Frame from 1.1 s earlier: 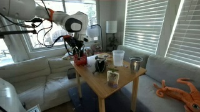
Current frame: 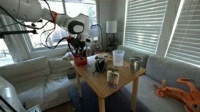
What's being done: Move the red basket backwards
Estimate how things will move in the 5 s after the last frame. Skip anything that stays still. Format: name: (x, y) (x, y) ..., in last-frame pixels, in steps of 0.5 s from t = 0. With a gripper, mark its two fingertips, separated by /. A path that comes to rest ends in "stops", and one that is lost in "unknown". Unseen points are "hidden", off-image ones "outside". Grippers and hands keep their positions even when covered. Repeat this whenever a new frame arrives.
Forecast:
red basket: (80, 60) (80, 59) (80, 59) (80, 59) (78, 57) (77, 56) (77, 46) (82, 41) (95, 39) (102, 40) (102, 43)
gripper: (82, 60)/(77, 55) (83, 58)/(78, 54) (84, 58)/(78, 53) (84, 60)/(80, 56) (82, 61)/(80, 59) (80, 60)/(80, 60) (80, 47)/(79, 47) (81, 44)/(81, 44) (99, 41)/(99, 41) (102, 42)/(102, 42) (101, 45)/(101, 45)

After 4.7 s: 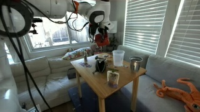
red basket: (102, 40) (102, 46) (103, 49) (104, 47) (104, 47) (103, 51) (102, 54) (102, 56) (104, 56) (104, 55) (104, 53)
small grey metal utensil: (100, 58) (100, 58) (100, 58) (100, 58) (100, 58) (100, 59) (99, 60) (98, 62) stops
gripper: (102, 42)/(102, 42) (100, 48)/(100, 48) (103, 51)/(103, 51) (105, 49)/(105, 49) (103, 49)/(103, 48) (102, 53)/(102, 53) (99, 56)/(100, 56) (97, 58)/(98, 57) (100, 58)/(100, 58) (100, 55)/(100, 55) (101, 54)/(102, 53)

